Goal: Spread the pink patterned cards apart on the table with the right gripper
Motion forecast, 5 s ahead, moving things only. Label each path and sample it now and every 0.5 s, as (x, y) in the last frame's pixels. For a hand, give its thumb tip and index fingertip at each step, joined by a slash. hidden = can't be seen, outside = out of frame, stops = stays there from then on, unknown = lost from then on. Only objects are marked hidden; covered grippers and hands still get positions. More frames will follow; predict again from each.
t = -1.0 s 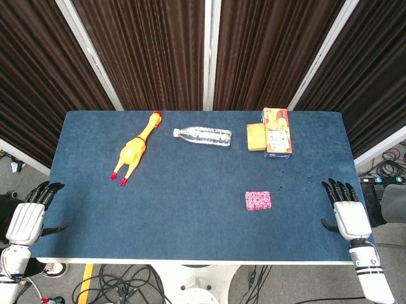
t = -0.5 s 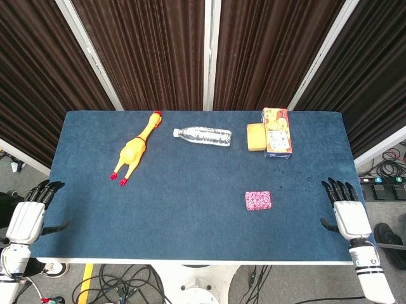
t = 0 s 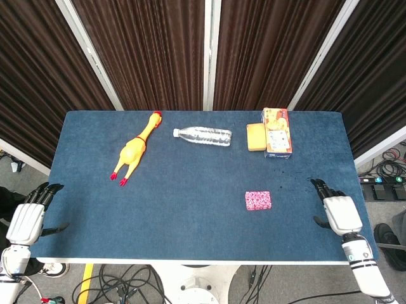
pink patterned cards: (258, 200) (258, 200) (258, 200) (258, 200) (258, 200) (258, 200) (258, 200) (257, 199) (251, 197) (233, 197) (218, 199)
left robot hand: (69, 224)/(63, 186) (67, 224)/(62, 186) (65, 224)/(59, 187) (63, 224)/(56, 186) (60, 224)/(53, 186) stops
right robot hand: (313, 217)/(311, 179) (295, 208)/(289, 190) (271, 208)/(259, 186) (266, 209)/(253, 188) (263, 209)/(251, 188) (262, 209)/(251, 189) (262, 209)/(250, 188) (261, 209)/(250, 187) (255, 207)/(244, 186) (238, 207)/(226, 186) (224, 208)/(211, 186)

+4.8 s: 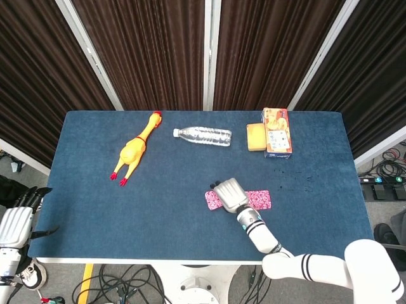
pink patterned cards: (258, 200) (258, 200) (258, 200) (258, 200) (258, 200) (258, 200) (258, 200) (257, 200) (256, 197) (250, 182) (244, 175)
right robot hand: (225, 208)/(211, 187) (224, 208)/(209, 185) (226, 206)/(210, 182) (255, 207)/(241, 182) (262, 208)/(249, 183) (261, 209)/(248, 185) (259, 210)/(247, 187) (259, 209)/(247, 187) (258, 206)/(246, 184) (251, 191)/(240, 170) (245, 184)/(234, 163)

